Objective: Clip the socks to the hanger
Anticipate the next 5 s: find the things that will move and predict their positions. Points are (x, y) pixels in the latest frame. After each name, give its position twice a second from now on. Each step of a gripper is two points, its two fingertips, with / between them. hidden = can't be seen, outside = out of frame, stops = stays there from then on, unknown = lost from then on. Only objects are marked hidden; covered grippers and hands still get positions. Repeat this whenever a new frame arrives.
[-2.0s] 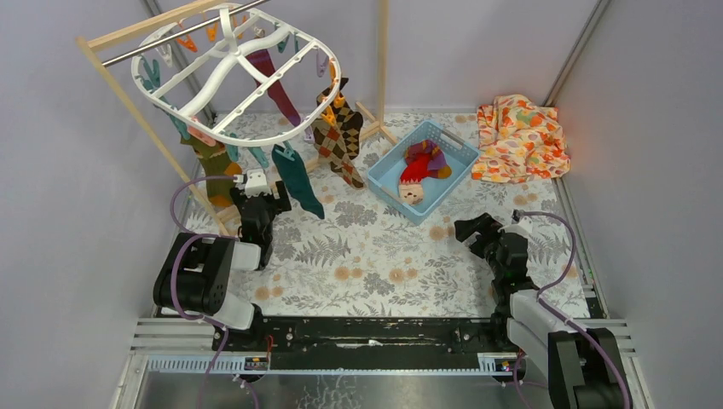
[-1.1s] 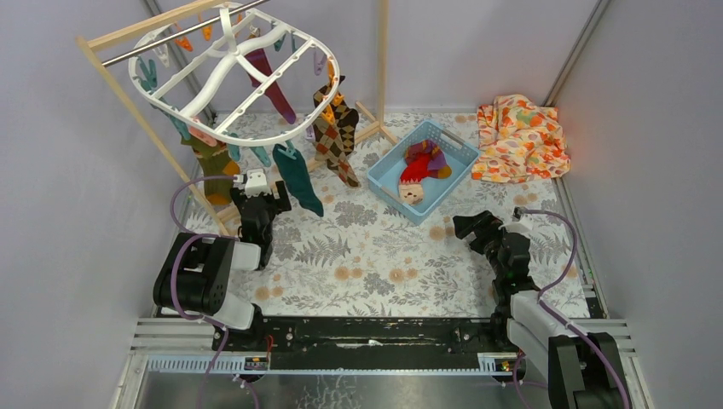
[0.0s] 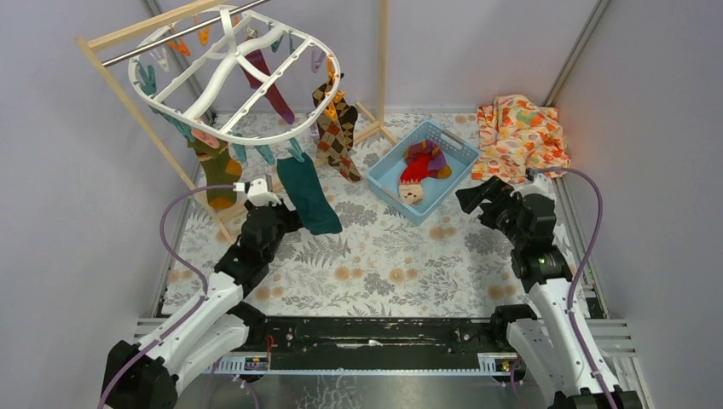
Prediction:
dark teal sock: (307, 195) (306, 198) (307, 193) (310, 176) (312, 171) (313, 166) (314, 162) (320, 167) (322, 161) stops
left gripper: (282, 208)/(302, 224) (277, 200)/(298, 225) (269, 182)/(297, 210) (266, 176)/(294, 201) (260, 173)/(287, 198) (256, 162)/(287, 181) (251, 147)/(291, 157) (269, 139)/(304, 152) (264, 134)/(303, 144) (265, 132)/(304, 140) (271, 131)/(308, 139)
right gripper: (464, 211)/(458, 192) (415, 205)/(402, 186) (349, 200)/(330, 179) (313, 206)/(292, 183) (306, 207)/(284, 183) (310, 201)/(306, 176) (320, 193)/(342, 165) (339, 192)/(365, 164) (345, 194)/(372, 168) (349, 195)/(376, 169) (354, 195)/(382, 170)

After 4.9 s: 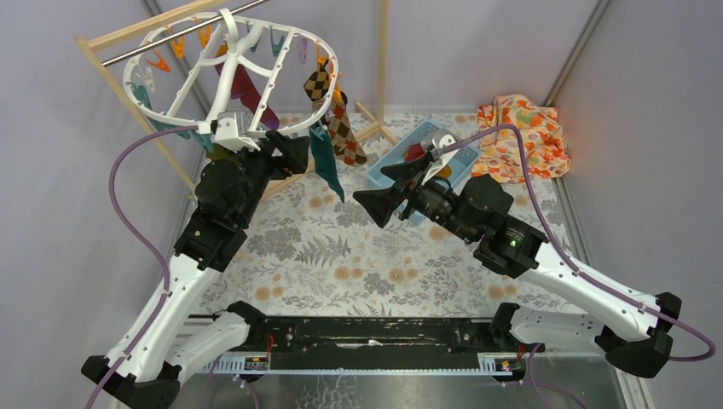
dark teal sock: (325, 162) (323, 165) (321, 165) (320, 164) (316, 165) (312, 171) (309, 177) stops
left gripper: (271, 131)/(308, 139) (271, 129)/(307, 137) (262, 131)/(299, 136) (259, 132)/(295, 137) (264, 136)/(292, 138) (267, 142)/(289, 143) (269, 148)/(285, 148) stops
right gripper: (354, 194)/(382, 169) (355, 197)/(383, 172) (355, 198)/(382, 173) (354, 199)/(382, 174) (355, 193)/(385, 172) (369, 175)/(394, 164) (391, 153)/(408, 155) (415, 153)/(428, 156) (426, 152)/(436, 155) (424, 148)/(432, 151) (423, 144)/(428, 148)

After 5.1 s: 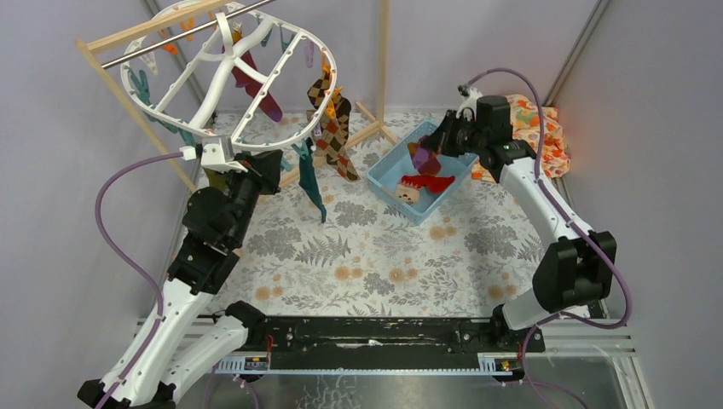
purple and maroon sock with orange toe: (424, 157) (424, 171) (425, 184) (425, 189) (422, 186) (415, 184) (382, 184) (350, 183) stops
white round clip hanger: (228, 75) (227, 75) (226, 76) (226, 76) (226, 76) (226, 76) (232, 79) (238, 81) stops
left gripper: (269, 153)/(282, 153) (269, 153)/(282, 153) (269, 153)/(282, 153) (269, 154)/(282, 154) (269, 154)/(282, 154) (269, 153)/(283, 153) (277, 148)/(289, 149) (285, 143)/(295, 145) stops
right gripper: (423, 143)/(427, 148) (427, 168)/(431, 173) (432, 193)/(435, 198) (432, 205)/(435, 210) (423, 199)/(426, 203) (407, 181)/(409, 185) (374, 173)/(376, 178) (341, 166)/(343, 171) (332, 164)/(334, 169) (323, 163)/(325, 167) (326, 160)/(328, 165)

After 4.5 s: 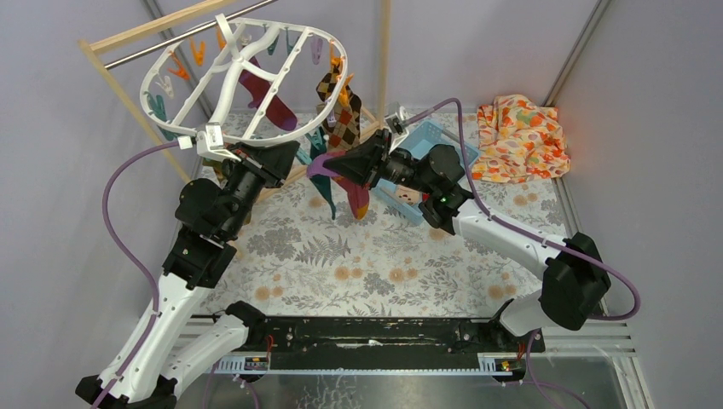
purple and maroon sock with orange toe: (346, 181) (346, 180) (347, 179) (344, 189) (333, 211) (323, 207) (319, 200) (327, 208) (334, 216) (345, 217) (357, 217)
white round clip hanger: (243, 81) (243, 82) (243, 82) (240, 86) (240, 89) (241, 92) (242, 96) (243, 95) stops
wooden rack with metal rail: (267, 99) (267, 99) (267, 99) (268, 103) (269, 108) (270, 112) (271, 115) stops
dark teal sock: (322, 176) (321, 176) (321, 175) (322, 181) (321, 185) (315, 187) (308, 189) (316, 187) (324, 185) (327, 188) (331, 192)
left gripper: (288, 143)/(298, 145) (288, 143)/(298, 145) (287, 143)/(297, 146) (286, 152)/(295, 154) (287, 157)/(296, 160) (288, 162)/(298, 165) (289, 166)/(298, 169) (290, 166)/(299, 169) stops
right gripper: (323, 163)/(325, 167) (326, 160)/(328, 164) (329, 157)/(331, 162) (324, 166)/(326, 170) (319, 185)/(321, 190) (311, 176)/(313, 180) (308, 167)/(310, 172) (317, 176)/(319, 181) (327, 185)/(329, 190) (340, 188)/(342, 192) (357, 191)/(359, 195)

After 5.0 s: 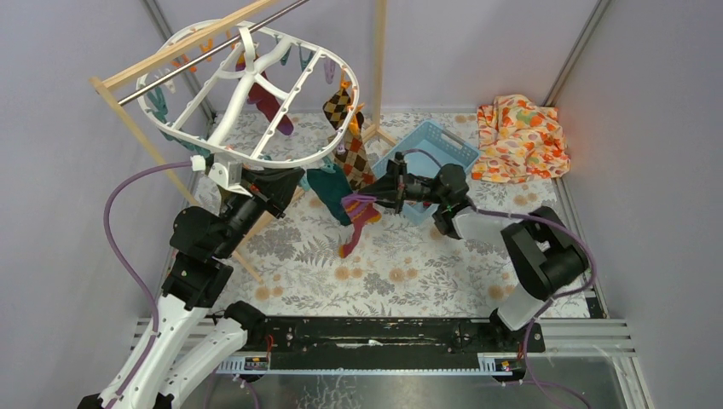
purple and maroon sock with orange toe: (358, 217) (386, 176) (415, 135) (425, 152) (429, 200) (427, 198) (419, 206) (419, 205) (413, 197) (401, 189) (372, 206)
white round clip hanger: (247, 93) (246, 92) (245, 92) (246, 90) (249, 87) (249, 87) (249, 87) (249, 87) (249, 87) (259, 85) (269, 82)
dark teal sock: (331, 192) (334, 191) (338, 189) (339, 189) (341, 189) (329, 193) (340, 189) (331, 193) (336, 189) (339, 192) (346, 183)
left gripper: (295, 168)/(304, 172) (295, 168)/(304, 171) (295, 167)/(304, 171) (297, 167)/(306, 170) (299, 166)/(308, 170) (300, 166)/(310, 169) (300, 166)/(310, 169) (300, 166)/(310, 169) (300, 166)/(310, 169) (306, 163)/(315, 166) (312, 158)/(320, 162)
right gripper: (358, 191)/(360, 195) (384, 155)/(387, 159) (410, 119)/(413, 123) (420, 154)/(423, 159) (422, 220)/(426, 224) (416, 214)/(418, 219) (413, 230)/(417, 235) (412, 230)/(416, 234) (410, 219)/(412, 222) (391, 200)/(393, 203) (362, 209)/(365, 214)

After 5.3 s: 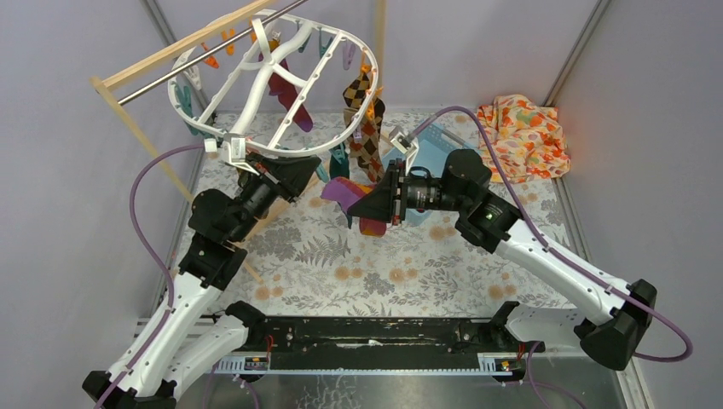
purple and maroon sock with orange toe: (357, 202) (355, 203) (359, 206) (359, 204) (356, 199) (353, 197) (352, 196) (346, 194) (343, 194) (346, 194) (350, 193)
right gripper: (347, 209)/(349, 214) (344, 210)/(346, 214) (347, 210)/(349, 215) (346, 209)/(348, 214) (342, 203)/(344, 208) (339, 199)/(341, 204) (339, 196)/(341, 200) (332, 190)/(334, 195) stops

